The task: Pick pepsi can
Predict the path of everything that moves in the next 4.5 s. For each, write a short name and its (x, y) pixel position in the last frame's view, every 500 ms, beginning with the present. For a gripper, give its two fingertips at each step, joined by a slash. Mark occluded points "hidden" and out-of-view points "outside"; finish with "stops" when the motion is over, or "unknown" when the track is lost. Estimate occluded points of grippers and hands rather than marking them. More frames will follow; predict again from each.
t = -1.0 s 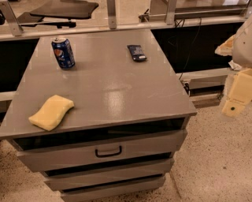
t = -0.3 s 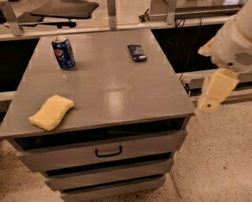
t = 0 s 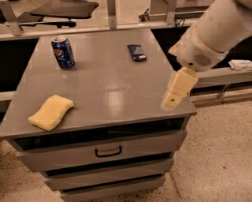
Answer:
blue pepsi can: (63, 54) (63, 54) (63, 54) (63, 54) (63, 54) (63, 54) (63, 54) (62, 54) (58, 55) (57, 46)
robot gripper: (166, 108)/(169, 52) (136, 100)/(145, 47) (129, 97)/(141, 45) (98, 82)/(116, 37) (78, 74)/(99, 34) (63, 69)/(87, 34) (52, 65)/(77, 34) (48, 62)/(61, 40) (48, 60)/(53, 47) (47, 52)/(51, 39)

